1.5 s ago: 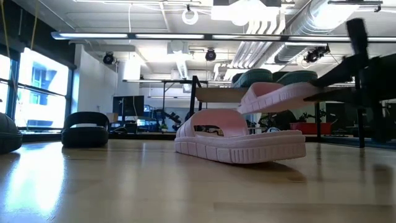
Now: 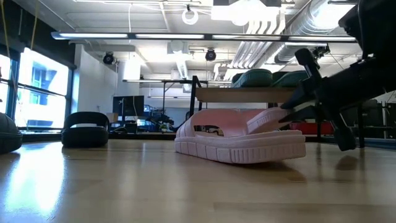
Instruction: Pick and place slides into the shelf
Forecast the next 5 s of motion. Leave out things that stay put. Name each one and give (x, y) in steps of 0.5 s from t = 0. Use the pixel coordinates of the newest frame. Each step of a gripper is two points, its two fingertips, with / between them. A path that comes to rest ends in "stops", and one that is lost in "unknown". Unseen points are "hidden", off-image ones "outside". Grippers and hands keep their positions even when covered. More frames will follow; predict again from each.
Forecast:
pink slide sandal: (262, 123) (256, 121) (251, 120) (243, 116) (238, 113) (232, 110) (230, 108) stops
robot's left gripper: outside outside outside (191, 41)/(187, 43) (204, 71)/(202, 73) (225, 66)/(219, 81) (230, 77)/(226, 92) (237, 81)/(234, 95) (231, 80)/(229, 93) (235, 83)/(231, 101) (237, 88)/(236, 94)
robot's right gripper: (276, 115)/(277, 117) (274, 114)/(275, 116) (260, 108)/(261, 109) (251, 102)/(252, 103) (247, 96)/(248, 98) (244, 89)/(244, 91) (239, 87)/(240, 88) stops

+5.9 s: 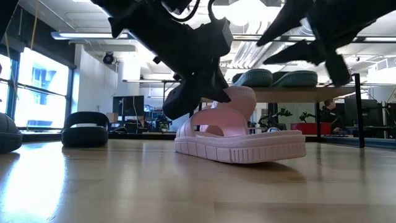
pink slide sandal: (228, 111) (247, 100) (265, 89) (293, 92) (318, 97) (334, 113) (333, 120) (341, 122) (341, 127) (341, 129) (341, 131)
pink slide sandal: (239, 138) (239, 138) (239, 138) (260, 138) (277, 139) stops
robot's left gripper: (231, 98)/(230, 101) (235, 98)/(234, 100) (260, 76)/(259, 79) (313, 83)/(312, 86) (322, 83)/(321, 85) (351, 94)/(351, 97) (340, 105)/(340, 107) (345, 113)/(345, 116) (344, 118)/(343, 123) (344, 115)/(343, 126) (343, 112)/(345, 130)
robot's right gripper: (257, 46)/(262, 62) (256, 34)/(259, 40) outside outside outside outside outside outside stops

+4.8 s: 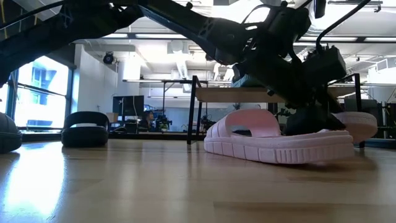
pink slide sandal: (277, 139) (274, 139) (268, 139) stops
robot's left gripper: (343, 113)/(344, 128) (337, 119)/(339, 139) (334, 111)/(331, 128) (301, 100)/(297, 105) (280, 54)/(280, 54) (261, 6)/(261, 6) (255, 11)/(255, 10) stops
robot's right gripper: outside outside outside outside (324, 11)/(324, 11) (343, 74)/(343, 74) (355, 114)/(355, 114) (355, 126)/(355, 126) (349, 142)/(349, 142) (337, 139)/(337, 139) (344, 137)/(344, 137)

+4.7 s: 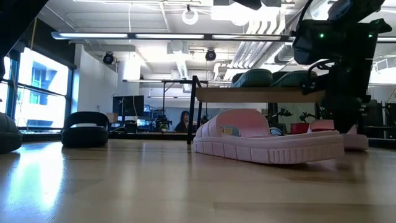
pink slide sandal: (337, 136) (337, 136) (337, 136) (341, 135) (341, 135) (341, 135) (341, 135) (338, 135) (327, 135) stops
robot's left gripper: (256, 9)/(255, 9) (256, 9)/(256, 9) (258, 8)/(258, 8) (267, 2)/(267, 2) (268, 2)/(268, 2) (261, 6)/(261, 6) (260, 7)/(259, 7) (261, 7)/(260, 7) (260, 7)/(260, 7) (259, 7)/(259, 7) (236, 21)/(236, 21)
robot's right gripper: (339, 138)/(339, 138) (345, 138)/(345, 138) (351, 143)/(351, 143) (354, 134)/(354, 134) (347, 123)/(347, 123) (390, 114)/(390, 114) (382, 136)/(382, 136) (371, 148)/(371, 148) (351, 144)/(351, 144) (346, 142)/(346, 142) (334, 113)/(334, 113)

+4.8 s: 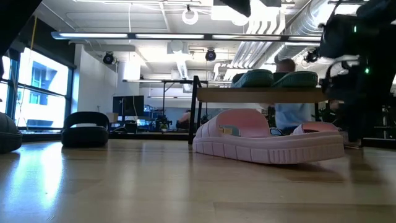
robot's left gripper: (247, 17)/(247, 17) (231, 18)/(231, 18) (210, 11)/(210, 11) outside outside (90, 59)/(90, 59) (204, 56)/(204, 56) (250, 31)/(250, 31) (239, 37)/(239, 37) (246, 83)/(247, 85) (235, 95)/(236, 108)
robot's right gripper: (351, 141)/(351, 141) (301, 52)/(301, 52) (310, 35)/(310, 35) (313, 37)/(313, 37) (312, 36)/(312, 36) (310, 36)/(310, 36) (311, 37)/(311, 37) (311, 37)/(311, 37) (312, 37)/(312, 37) (312, 41)/(312, 41) (312, 41)/(312, 41)

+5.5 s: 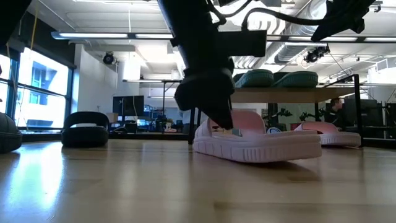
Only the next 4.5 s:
pink slide sandal: (256, 139) (239, 129) (258, 83) (263, 34) (246, 16) (236, 19) (249, 9) stops
robot's left gripper: (229, 118)/(229, 130) (228, 118)/(228, 119) (242, 98)/(243, 98) (262, 19)/(262, 19) (239, 5)/(239, 5) (231, 13)/(231, 13) outside outside outside outside
robot's right gripper: (313, 42)/(313, 42) (313, 42)/(313, 42) (318, 44)/(318, 44) (327, 25)/(327, 25) (313, 14)/(313, 14) (304, 25)/(304, 25) (294, 16)/(293, 25) (288, 10)/(285, 32) outside/(263, 22) (260, 4)/(260, 24)

